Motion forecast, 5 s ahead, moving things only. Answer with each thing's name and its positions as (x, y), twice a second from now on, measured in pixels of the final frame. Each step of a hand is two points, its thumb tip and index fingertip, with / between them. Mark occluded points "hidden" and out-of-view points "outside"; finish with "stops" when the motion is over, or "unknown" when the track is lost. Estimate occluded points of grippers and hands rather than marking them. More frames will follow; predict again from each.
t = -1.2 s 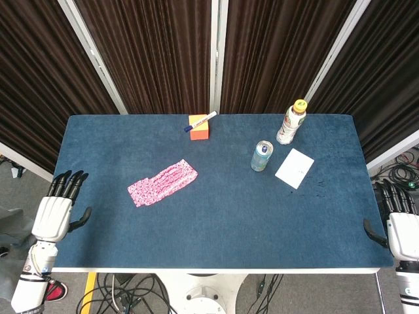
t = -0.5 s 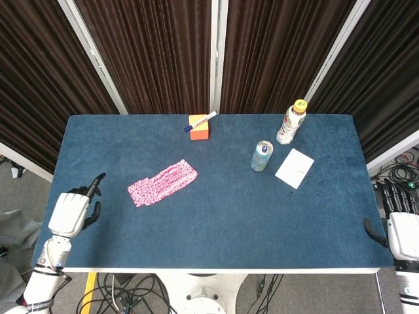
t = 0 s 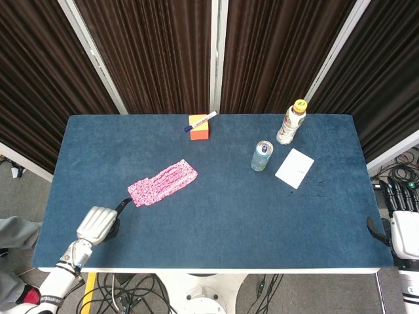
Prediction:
pink patterned playing card: (138, 194) (138, 194) (137, 192) (127, 185) (113, 176) stops
glossy pink patterned playing card: (145, 190) (145, 190) (145, 190) (145, 190) (145, 190) (145, 190) (144, 191) (144, 197) (143, 201) (146, 203) (151, 206)
left robot hand: (118, 220)/(131, 199) (128, 217)/(139, 200) (127, 211)/(137, 195) (119, 205)/(127, 188) (108, 196)/(114, 179) (127, 200)/(136, 183) (137, 206)/(147, 189) (135, 214)/(145, 198) (131, 221)/(142, 203) (131, 222)/(142, 205) (135, 222)/(146, 207)

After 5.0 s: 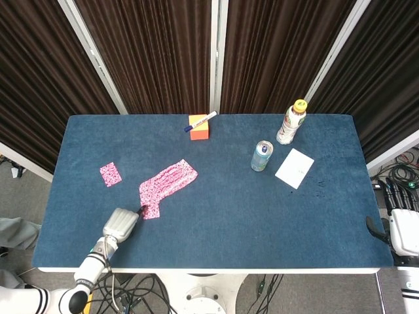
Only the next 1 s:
glossy pink patterned playing card: (151, 206) (168, 225) (175, 232)
left robot hand: (135, 222)/(146, 207) (150, 240)/(165, 225) (138, 219)/(150, 198)

